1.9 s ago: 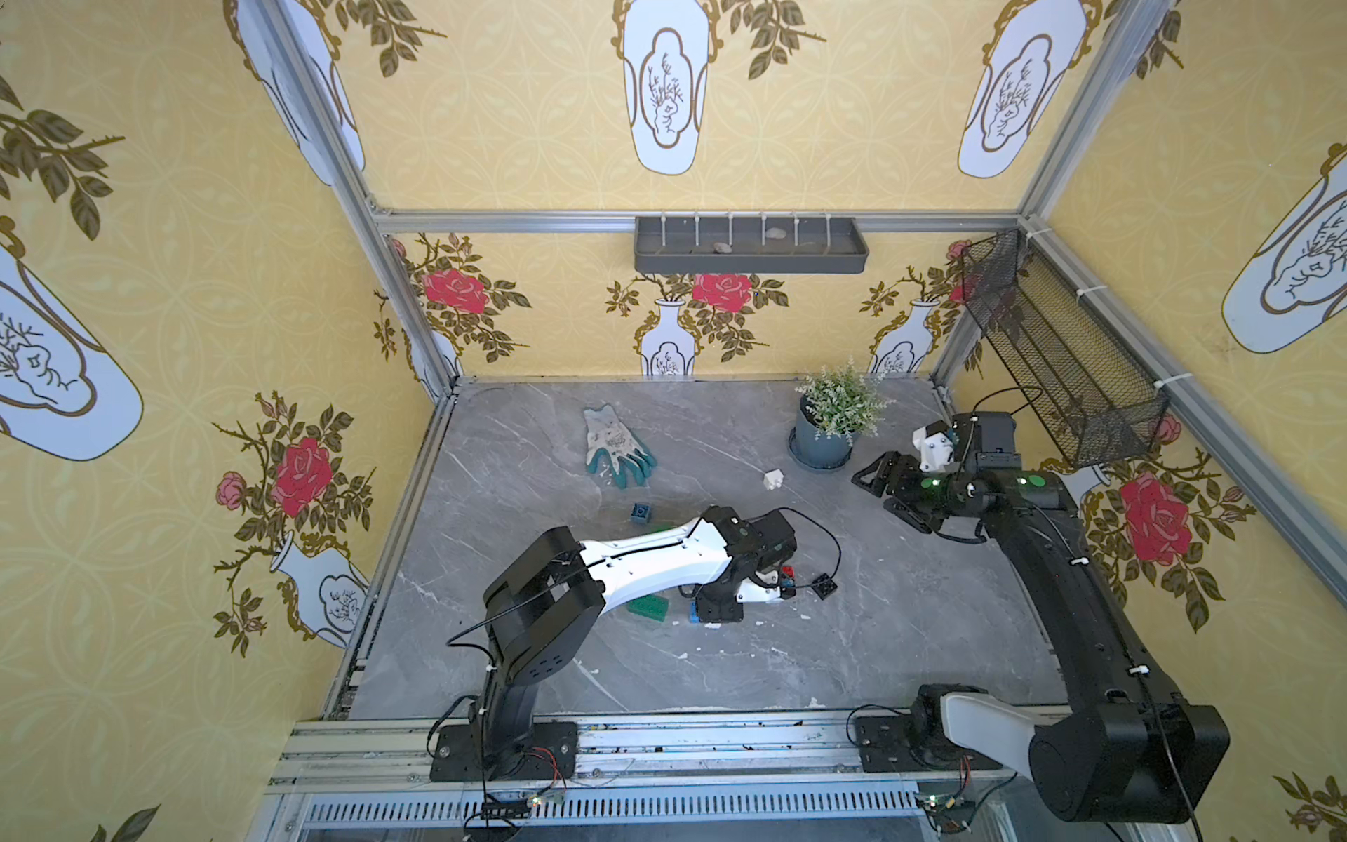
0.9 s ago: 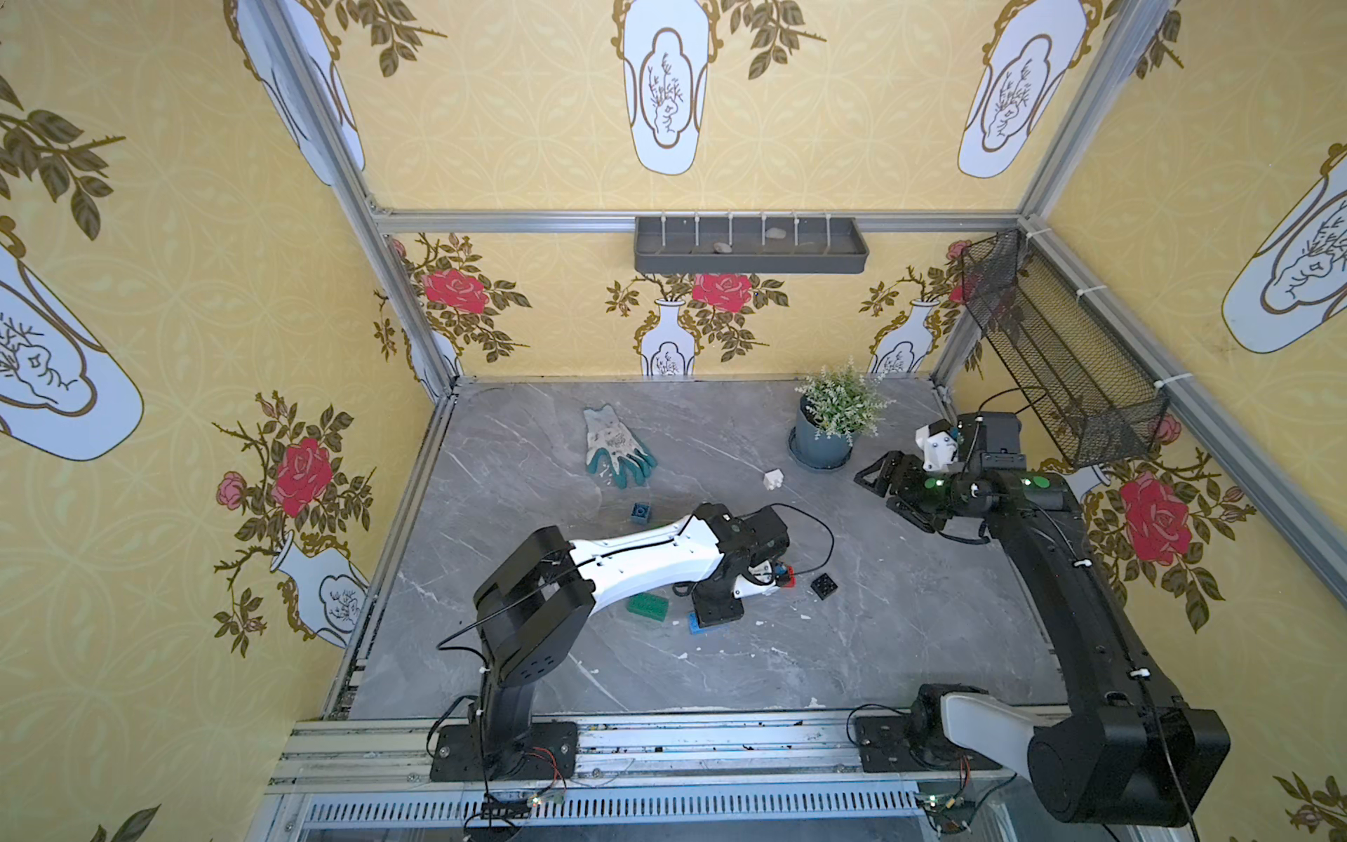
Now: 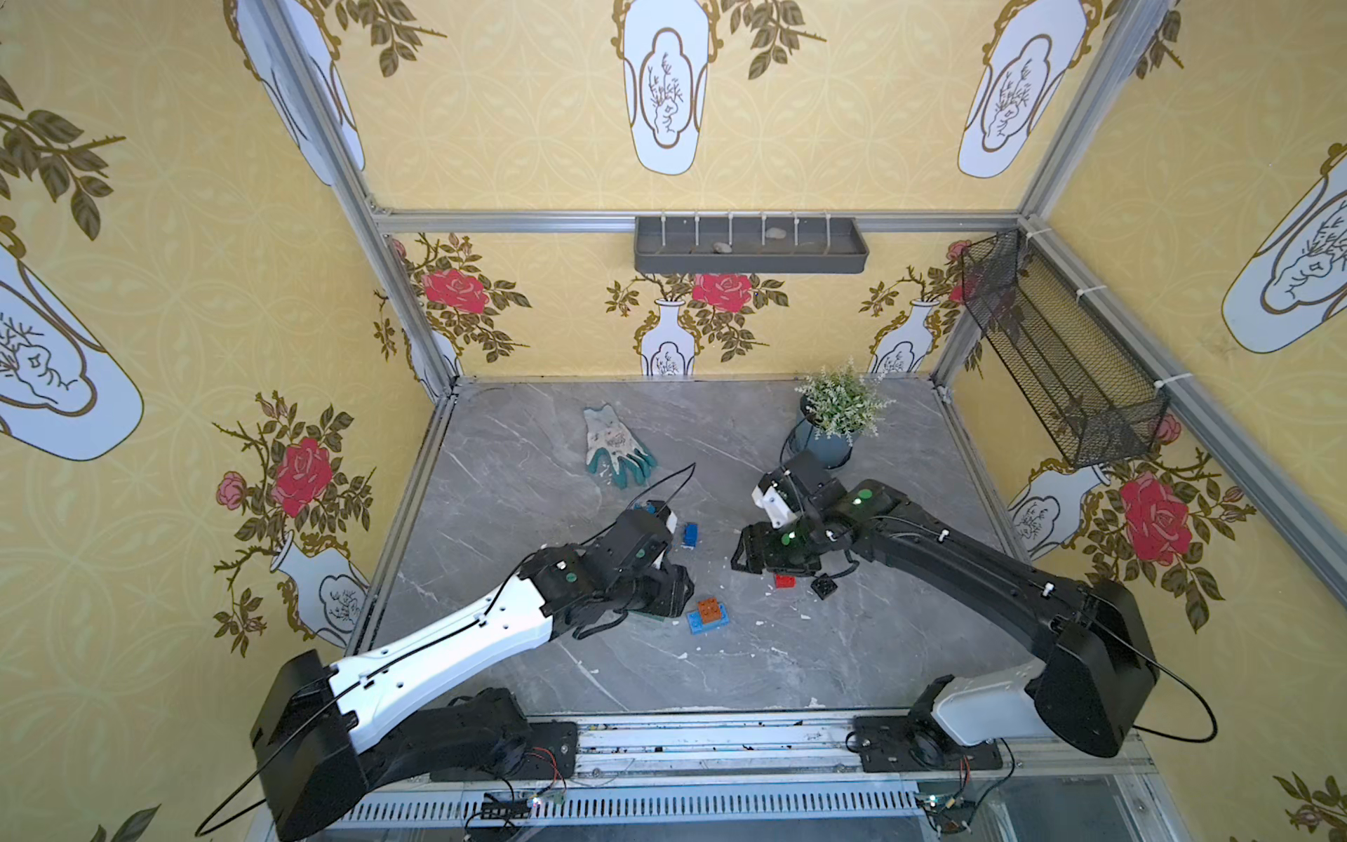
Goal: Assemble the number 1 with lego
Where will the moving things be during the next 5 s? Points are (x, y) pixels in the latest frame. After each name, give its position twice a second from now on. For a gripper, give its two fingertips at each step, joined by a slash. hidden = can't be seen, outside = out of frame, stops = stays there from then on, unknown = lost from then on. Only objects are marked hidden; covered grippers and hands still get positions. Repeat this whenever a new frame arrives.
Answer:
robot's left gripper: (666, 585)/(694, 590) (678, 612)/(699, 606) (689, 616)/(700, 611) (689, 616)/(700, 610) (694, 611)/(705, 606) (700, 611)/(708, 608) (702, 612)/(708, 609) (693, 602)/(706, 597) (647, 547)/(673, 540) (591, 537)/(618, 523) (586, 536)/(613, 520)
robot's right gripper: (734, 564)/(767, 566) (710, 599)/(737, 599) (708, 599)/(730, 599) (709, 601)/(727, 601) (709, 601)/(727, 601) (710, 607)/(725, 607) (714, 612)/(725, 612) (706, 597)/(728, 596) (714, 581)/(742, 557) (711, 629)/(710, 584) (704, 628)/(699, 595)

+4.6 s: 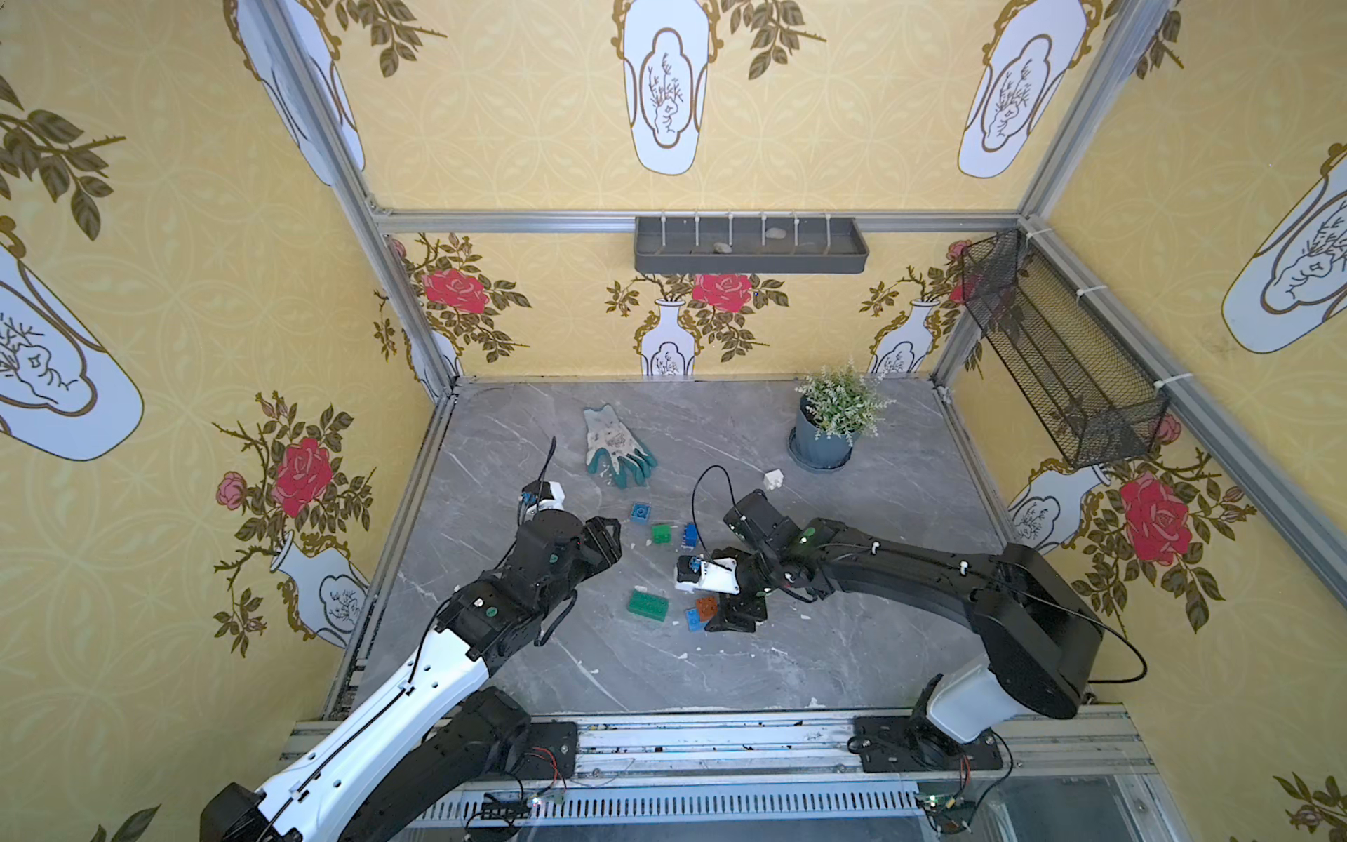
long light blue lego brick: (707, 617) (710, 606) (714, 596) stops
orange lego brick: (707, 606) (711, 597) (715, 587) stops
robot's left gripper: (590, 537)/(617, 523) (586, 536)/(612, 520) (583, 532)/(609, 516) (581, 533)/(607, 516) (580, 534)/(606, 516) (581, 541)/(607, 523) (583, 543)/(609, 526) (586, 541)/(610, 525) (585, 541)/(609, 525) (582, 559)/(605, 543) (577, 564)/(599, 547)
robot's right gripper: (708, 629)/(705, 585) (705, 628)/(700, 597) (709, 612)/(706, 594) (716, 595)/(716, 576) (711, 569)/(722, 535) (762, 556)/(799, 555) (771, 572)/(804, 572) (777, 576)/(798, 576) (772, 559)/(788, 558) (723, 553)/(730, 538) (718, 576)/(718, 559)

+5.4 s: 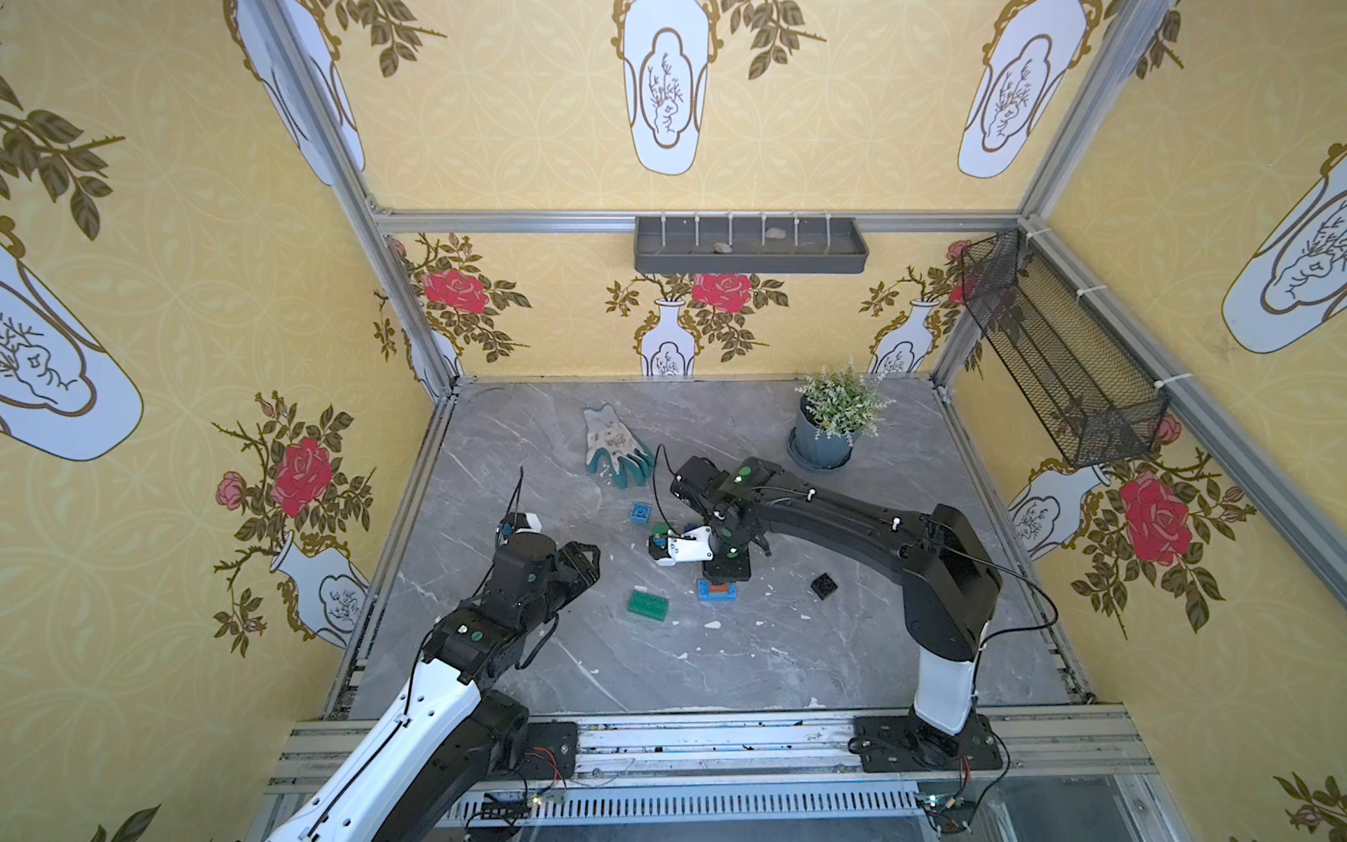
robot's left gripper: (574, 567)/(597, 549) (572, 569)/(595, 551) (571, 569)/(594, 552) (569, 571)/(592, 554) (568, 571)/(591, 554) (574, 563)/(599, 546) (625, 552)/(651, 540) (688, 571)/(712, 567) (696, 577)/(711, 573) stops
robot's right gripper: (716, 582)/(715, 565) (717, 583)/(715, 566) (719, 588)/(718, 571) (720, 595)/(719, 579) (719, 611)/(719, 567) (701, 571)/(722, 524) (719, 527)/(766, 522) (731, 546)/(771, 556) (717, 562)/(744, 570) (720, 568)/(740, 573) (721, 574)/(736, 577)

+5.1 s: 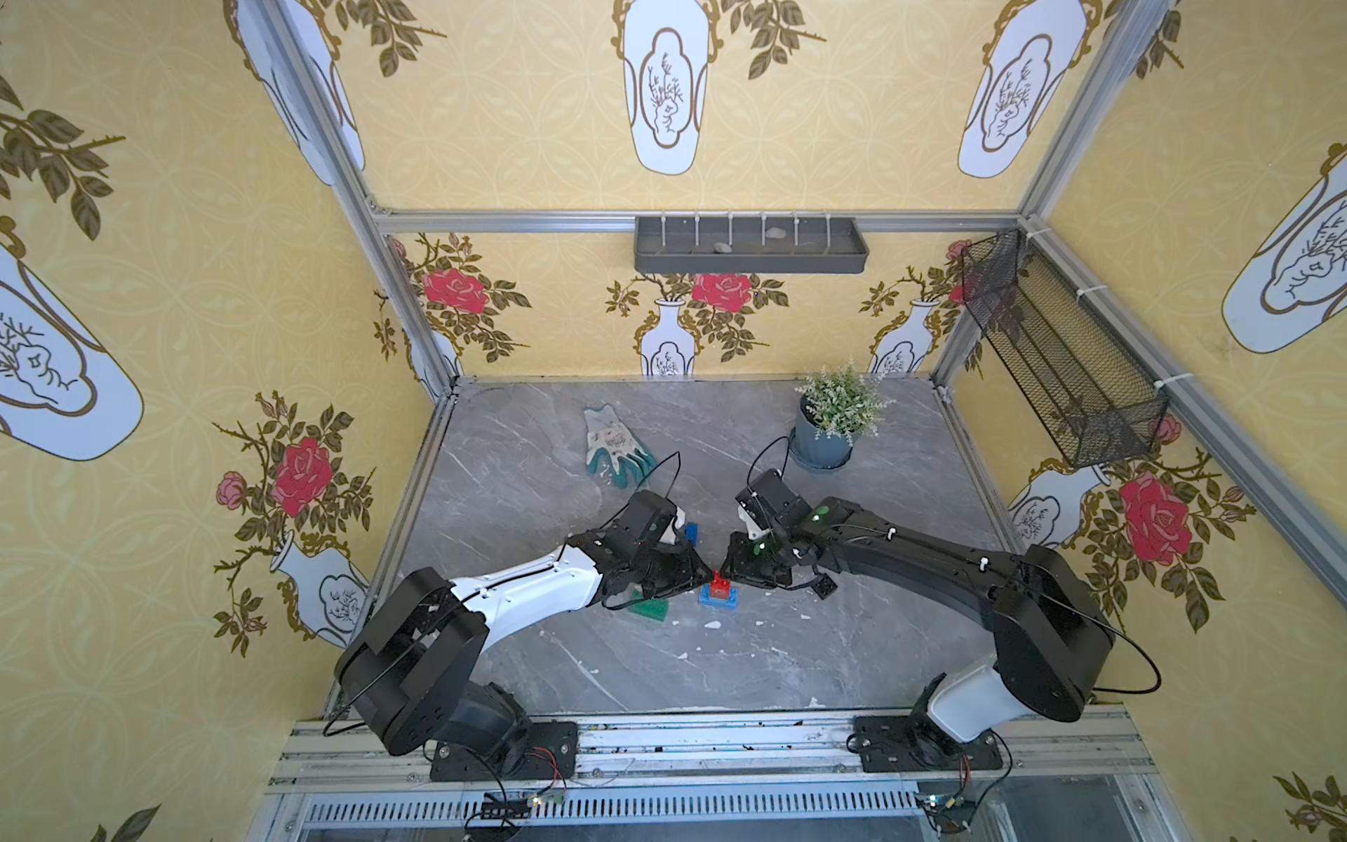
black lego brick: (823, 585) (823, 585) (823, 585) (823, 585) (823, 585) (816, 585) (802, 584) (793, 583) (791, 583) (781, 555) (749, 564)
robot's left gripper: (704, 580)/(713, 577) (707, 583)/(713, 580) (704, 582)/(713, 579) (701, 560)/(715, 557) (665, 547)/(683, 542) (642, 542)/(661, 535) (639, 545)/(658, 538) (637, 547)/(655, 539) (634, 550)/(653, 543) (628, 553)/(647, 545) (620, 560)/(638, 551)
robot's right gripper: (721, 574)/(736, 578) (722, 580)/(734, 583) (720, 579)/(734, 581) (718, 546)/(745, 550) (812, 558)/(850, 572) (800, 569)/(836, 584) (774, 581)/(806, 588) (779, 577)/(807, 580) (783, 579)/(798, 580) (771, 543)/(787, 541) (722, 560)/(729, 545)

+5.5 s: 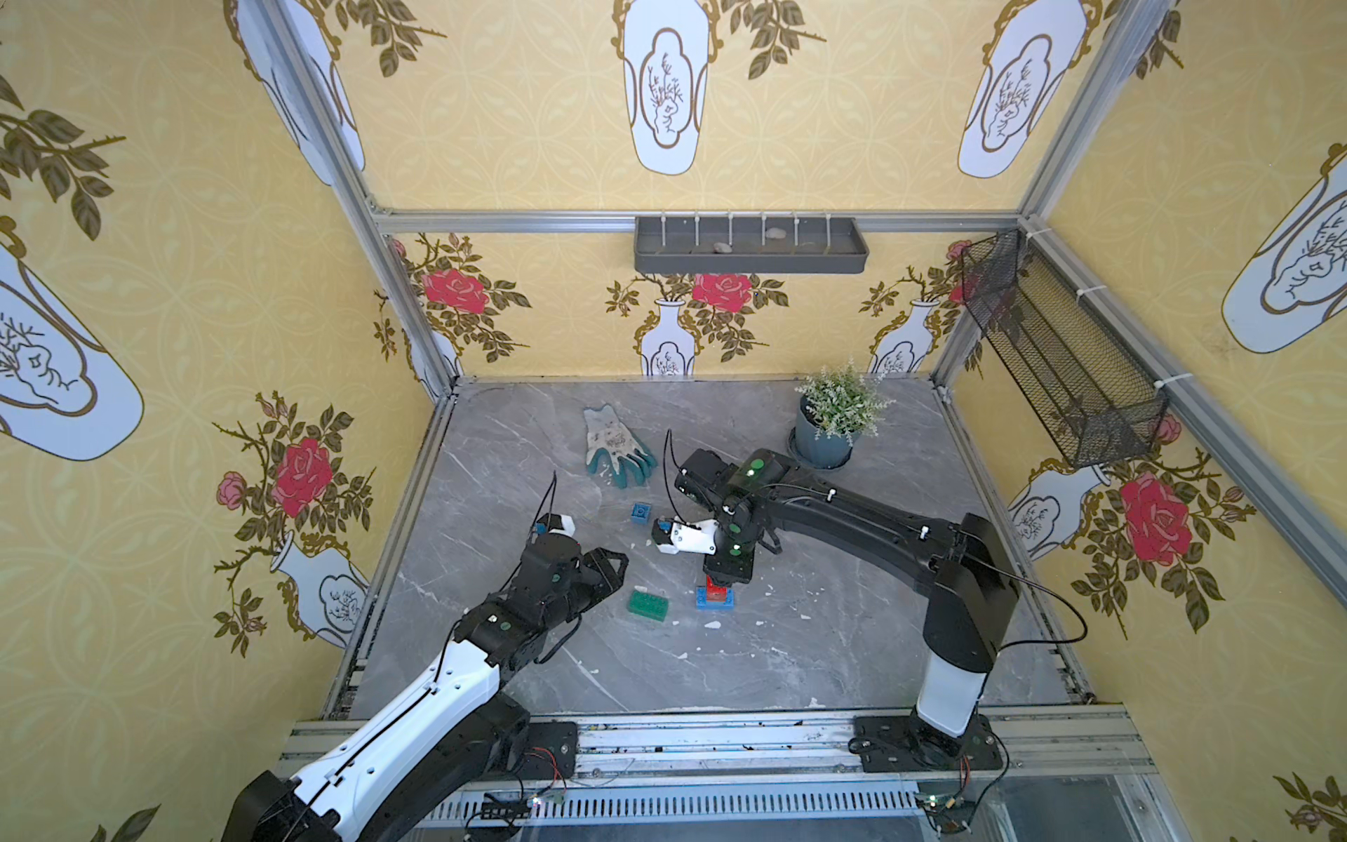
robot's left gripper: (609, 570)/(626, 558) (606, 571)/(623, 558) (604, 573)/(620, 560) (603, 573)/(619, 560) (603, 574)/(620, 561) (602, 575)/(618, 561) (613, 567)/(632, 555) (675, 566)/(692, 561) (702, 577)/(713, 574) stops
robot's right gripper: (718, 582)/(721, 566) (715, 584)/(716, 568) (713, 587)/(714, 570) (713, 589)/(713, 572) (716, 597)/(717, 580) (714, 606)/(718, 574) (708, 574)/(734, 527) (722, 550)/(760, 551) (716, 567)/(740, 570) (717, 574)/(734, 576) (717, 575)/(729, 577)

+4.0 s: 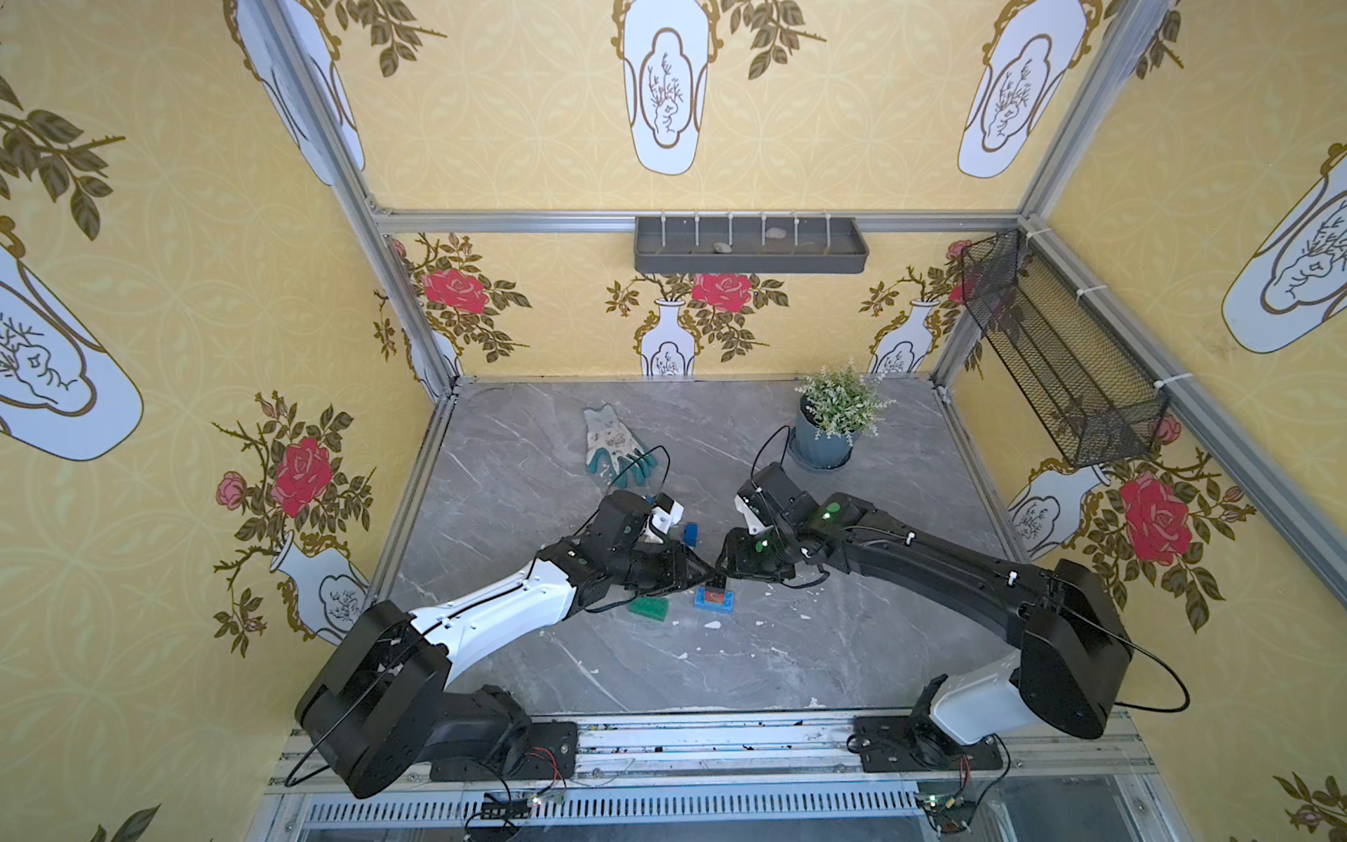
robot's left gripper: (702, 577)/(713, 574) (702, 579)/(709, 576) (708, 576)/(711, 575) (709, 578)/(711, 578) (711, 579)/(713, 578) (696, 571)/(712, 568) (664, 557)/(681, 551) (643, 561)/(661, 554) stops
robot's right gripper: (717, 568)/(739, 570) (717, 575)/(734, 577) (717, 575)/(729, 577) (720, 578)/(728, 579) (723, 576)/(731, 577) (720, 546)/(754, 546) (724, 585)/(761, 578) (704, 602)/(745, 594) (713, 584)/(745, 581) (730, 579)/(757, 575) (724, 595)/(758, 587)

